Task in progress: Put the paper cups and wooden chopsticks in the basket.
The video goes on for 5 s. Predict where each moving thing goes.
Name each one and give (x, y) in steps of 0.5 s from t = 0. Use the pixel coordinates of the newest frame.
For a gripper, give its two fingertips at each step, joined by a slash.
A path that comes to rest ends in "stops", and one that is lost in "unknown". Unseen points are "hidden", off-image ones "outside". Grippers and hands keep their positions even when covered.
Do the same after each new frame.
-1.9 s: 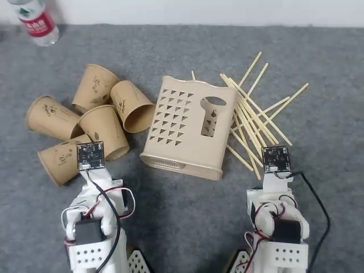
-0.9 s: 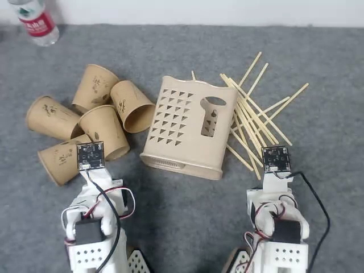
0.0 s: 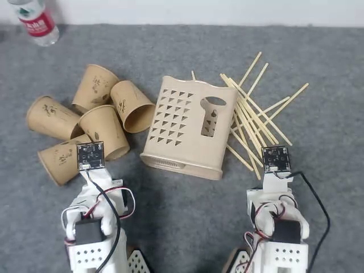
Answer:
left gripper: (105, 177)/(115, 176) (105, 177)/(115, 176) (105, 177)/(115, 176) (105, 177)/(115, 176) (105, 177)/(115, 176) (105, 177)/(115, 176) (105, 177)/(115, 176) (105, 177)/(115, 176) (108, 177)/(119, 176) (108, 163)/(125, 162) (103, 158)/(121, 159)
right gripper: (256, 187)/(266, 187) (256, 187)/(266, 187) (256, 187)/(266, 187) (256, 187)/(266, 187) (255, 187)/(265, 187) (253, 187)/(263, 187) (253, 187)/(263, 187) (253, 187)/(263, 187) (253, 187)/(263, 187) (253, 175)/(265, 174) (258, 186)/(276, 179)

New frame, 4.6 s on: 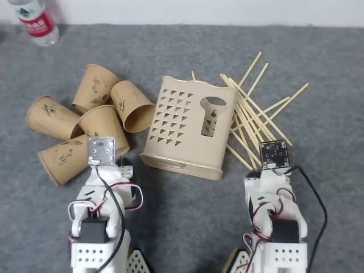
beige plastic basket: (189, 129) (189, 129) (189, 129) (189, 129) (189, 129) (189, 129) (188, 129) (186, 130) (181, 131) (181, 131) (183, 125)
left gripper: (108, 159)/(126, 158) (101, 158)/(119, 159) stops
right gripper: (253, 172)/(266, 171) (259, 190)/(279, 181) (302, 135)/(335, 131) (346, 100)/(361, 108) (323, 90)/(329, 98) (255, 87)/(271, 87) (223, 91)/(244, 87) (216, 100)/(237, 95) (215, 110)/(234, 102) (214, 114)/(227, 102) (208, 114)/(215, 108)

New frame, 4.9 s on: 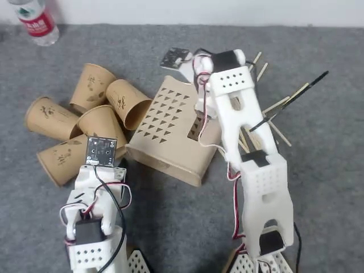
beige plastic basket: (181, 131) (190, 100) (179, 83) (163, 108) (180, 132) (175, 129) (169, 142) (172, 142) stops
left gripper: (101, 157)/(125, 159) (101, 157)/(125, 159) (101, 157)/(125, 159) (101, 157)/(125, 159) (101, 157)/(125, 159) (101, 157)/(125, 159) (101, 157)/(125, 159) (95, 157)/(119, 158) (45, 159)/(65, 150) (35, 159)/(55, 148) (39, 156)/(61, 143)
right gripper: (208, 118)/(215, 111) (207, 98)/(213, 92) (191, 94)/(197, 88) (176, 122)/(181, 115) (186, 144)/(191, 137) (179, 151)/(184, 142) (169, 166)/(177, 152) (211, 140)/(227, 126) (288, 124)/(311, 122) (280, 159)/(300, 162) (275, 162)/(289, 165)

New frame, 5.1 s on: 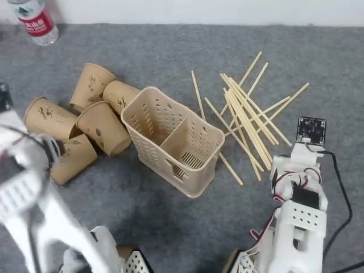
brown paper cup: (67, 159) (67, 159) (67, 159) (69, 158) (82, 143) (91, 131) (93, 129) (92, 128) (124, 119) (164, 108) (204, 98)
brown paper cup: (104, 128) (104, 128) (104, 128) (105, 127) (117, 119) (121, 117) stops
brown paper cup: (129, 102) (129, 102) (129, 102) (130, 101) (142, 88) (145, 83) stops
left gripper: (40, 155)/(61, 142) (28, 168)/(46, 156) (16, 181)/(31, 169) (34, 175)/(48, 165) (60, 146)/(74, 137) (67, 124)/(83, 116) (71, 127)/(88, 121) (75, 129)/(84, 125) (105, 118)/(112, 117) (141, 106)/(149, 106) (176, 93)/(185, 96)
right gripper: (274, 162)/(288, 164) (275, 158)/(287, 158) (276, 154)/(287, 152) stops

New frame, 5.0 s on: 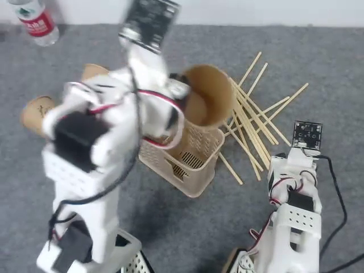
brown paper cup: (204, 98) (206, 119) (199, 135) (186, 137) (185, 139) (181, 143) (179, 143) (185, 129) (191, 140) stops
left gripper: (176, 93)/(185, 96) (179, 120)/(188, 123) (175, 135)/(184, 139) (170, 136)/(178, 139) (170, 137)/(179, 140) (168, 141)/(176, 143) (169, 133)/(178, 134) (156, 109)/(174, 111) (136, 87)/(156, 88) (56, 92)/(74, 85) (13, 112)/(28, 102)

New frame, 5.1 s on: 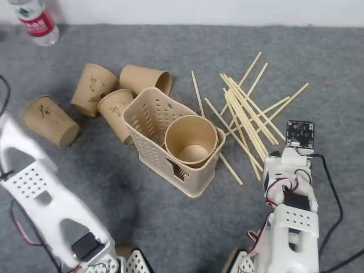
brown paper cup: (51, 121) (56, 122) (66, 126) (65, 126) (68, 127) (79, 129) (83, 133) (68, 131) (71, 130) (81, 129) (98, 128)
left gripper: (7, 116)/(22, 106) (25, 116)/(37, 105) (35, 115)/(45, 104) (35, 112)/(46, 100) (31, 119)/(41, 105) (52, 124)/(63, 109) (59, 130)/(69, 119) (26, 127)/(38, 117) (23, 129)/(35, 117) (54, 132)/(64, 120) (86, 124)/(97, 115)

